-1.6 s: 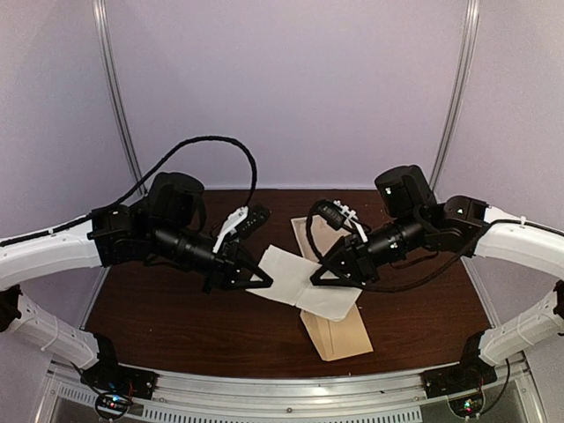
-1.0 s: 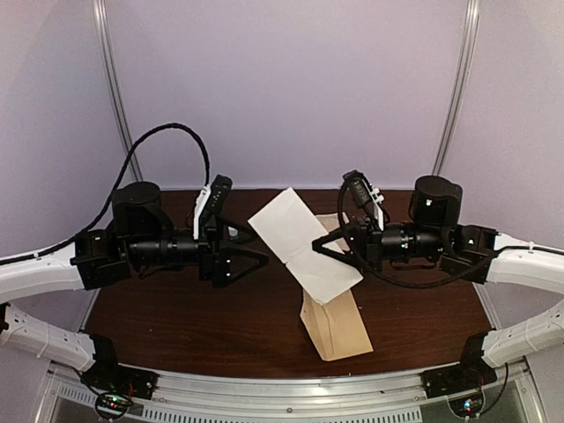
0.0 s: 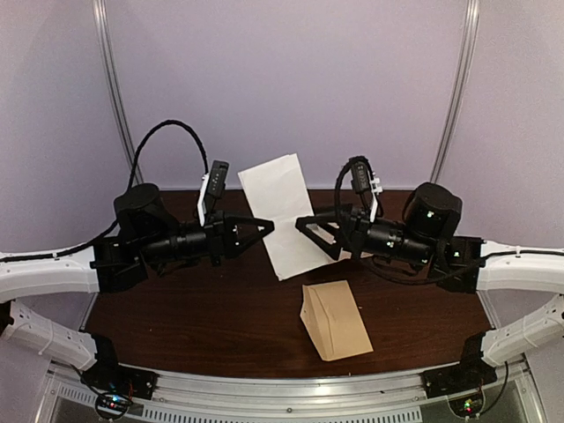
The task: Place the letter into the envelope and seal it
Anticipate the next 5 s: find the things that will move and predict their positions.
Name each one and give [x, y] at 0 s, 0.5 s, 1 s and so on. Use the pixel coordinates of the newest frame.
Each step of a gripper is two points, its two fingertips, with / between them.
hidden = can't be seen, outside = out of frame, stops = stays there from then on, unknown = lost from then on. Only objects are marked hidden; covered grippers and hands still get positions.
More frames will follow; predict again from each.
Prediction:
folded white paper: [288, 218] [249, 204] [210, 190] [210, 191] [208, 198] [211, 218] [228, 249] [246, 281] [254, 300] [252, 305] [253, 311]
brown envelope: [335, 320] [335, 320] [335, 320] [314, 311] [288, 305] stops
robot's left gripper: [272, 223]/[272, 223] [209, 181]/[209, 181] [201, 195]/[201, 195] [201, 196]/[201, 196] [201, 199]/[201, 199] [206, 224]/[206, 224] [249, 288]/[249, 288] [247, 301]/[247, 301] [246, 299]/[246, 299] [243, 306]/[244, 306] [242, 313]/[242, 313]
robot's right gripper: [297, 223]/[307, 214] [327, 326]/[350, 315] [334, 344]/[359, 332] [315, 340]/[342, 327] [280, 332]/[307, 318] [292, 289]/[321, 279] [318, 294]/[344, 288] [315, 299]/[339, 295] [311, 307]/[336, 303] [301, 312]/[326, 308] [298, 314]/[322, 310]

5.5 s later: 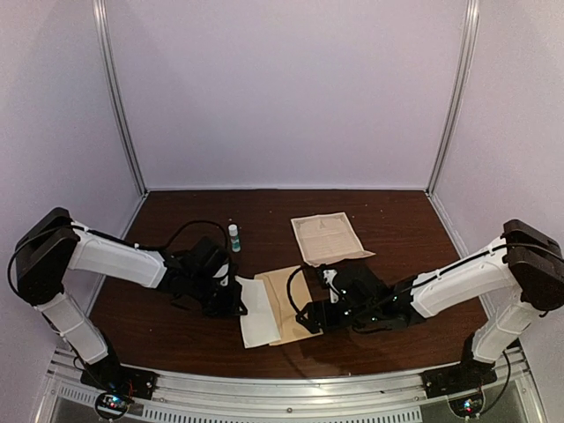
robot's right gripper: [298, 318]/[321, 314] [296, 318]/[319, 314] [295, 318]/[318, 315] [295, 319]/[318, 315] [294, 319]/[318, 316] [294, 319]/[317, 316] [294, 319]/[317, 316] [293, 320]/[315, 316] [292, 319]/[314, 316] [292, 307]/[308, 303] [297, 305]/[317, 301]

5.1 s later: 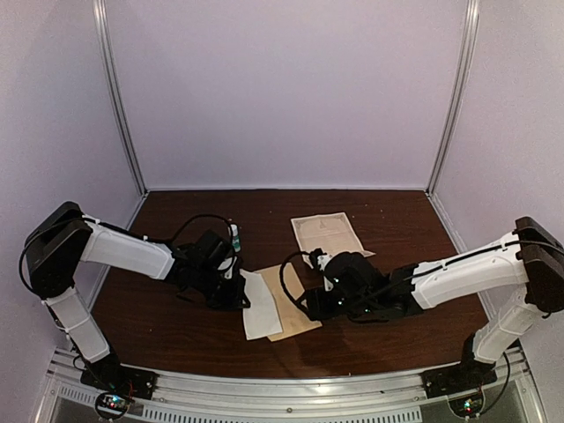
brown envelope: [285, 301] [284, 300] [283, 300] [285, 300] [286, 300] [286, 300] [286, 300] [286, 300] [281, 301] [274, 302] [269, 303]
robot's left gripper: [249, 306]/[249, 306] [249, 306]/[249, 306] [249, 305]/[249, 305] [245, 304]/[252, 303] [238, 305]/[251, 301] [237, 308]/[248, 305] [241, 309]/[249, 306] [243, 310]/[246, 309] stops
robot's right gripper: [298, 304]/[315, 300] [274, 326]/[276, 325] [276, 330]/[276, 330] [271, 326]/[283, 323] [292, 300]/[309, 296] [300, 300]/[320, 297] [298, 302]/[317, 299] [295, 303]/[312, 300] [290, 306]/[307, 303] [287, 309]/[304, 307] [281, 312]/[297, 309]

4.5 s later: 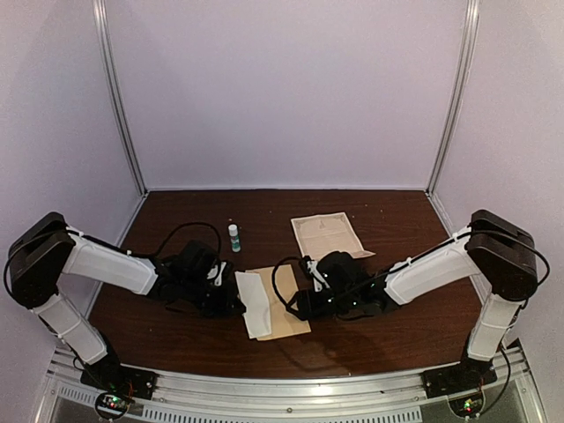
folded white paper: [260, 304] [262, 304] [263, 304] [263, 304] [263, 304] [264, 303] [265, 303] [270, 300] stops
robot's left gripper: [245, 310]/[245, 310] [248, 310]/[248, 310] [245, 308]/[251, 306] [242, 299]/[252, 297] [239, 298]/[249, 296] [241, 300]/[249, 299] [246, 300]/[252, 299] [251, 299]/[256, 298] [255, 297]/[260, 296] [250, 293]/[258, 292] [249, 308]/[257, 307]
robot's right gripper: [287, 309]/[303, 307] [281, 312]/[297, 309] [284, 312]/[303, 309] [288, 302]/[309, 299] [287, 298]/[306, 296] [283, 296]/[299, 295] [281, 295]/[296, 294] [281, 294]/[295, 293] [280, 292]/[295, 291] [284, 289]/[301, 288] [291, 305]/[306, 304]

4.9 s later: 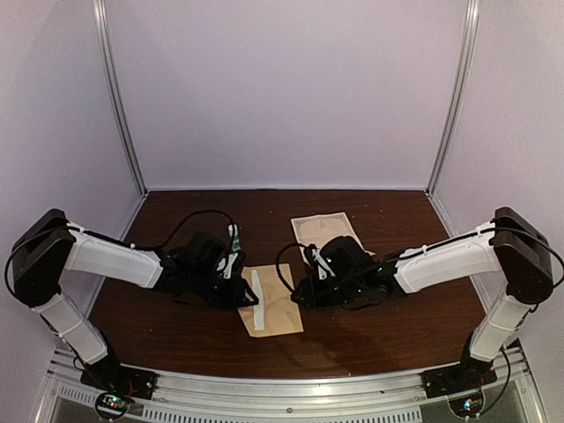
robot's left gripper: [249, 303]/[257, 302] [249, 314]/[255, 312] [249, 316]/[255, 315] [253, 315]/[256, 315] [256, 315]/[258, 315] [259, 315]/[261, 314] [247, 302]/[259, 301] [251, 284]/[263, 283] [251, 288]/[260, 286] [254, 288]/[262, 287] [258, 289]/[264, 288]
robot's right gripper: [292, 299]/[306, 298] [289, 310]/[302, 310] [291, 315]/[303, 315] [288, 314]/[298, 314] [288, 313]/[297, 313] [288, 313]/[297, 313] [293, 310]/[305, 309] [293, 295]/[306, 295] [290, 291]/[302, 291] [287, 293]/[297, 293] [286, 292]/[295, 292]

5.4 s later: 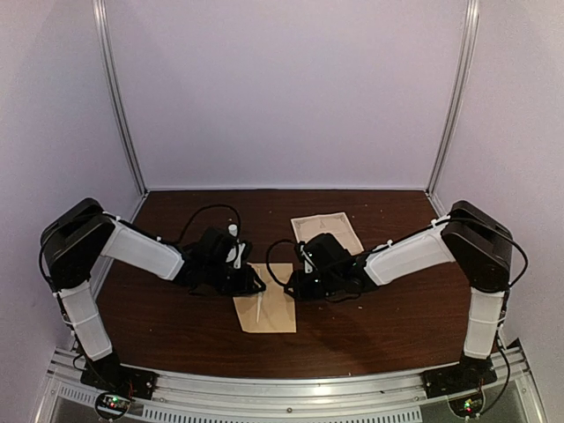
beige letter sheet with ornate border: [329, 239] [329, 239] [329, 239] [329, 239] [329, 239] [327, 240] [330, 238] [349, 225] [331, 229] [311, 228] [295, 227]
robot's left gripper: [259, 290]/[265, 289] [244, 255]/[261, 254] [173, 194]/[199, 190] [128, 189]/[156, 184] [123, 191]/[152, 186] [123, 191]/[151, 186] [118, 192]/[147, 186] [116, 192]/[144, 186] [139, 188]/[163, 188] [183, 208]/[201, 213] [223, 220]/[229, 235]
robot's right gripper: [285, 291]/[294, 291] [288, 265]/[308, 265] [331, 240]/[365, 241] [354, 250]/[383, 261] [349, 249]/[371, 264] [349, 246]/[360, 256] [358, 238]/[358, 238] [369, 210]/[369, 210] [348, 210]/[348, 210] [339, 207]/[339, 207] [341, 200]/[341, 200]

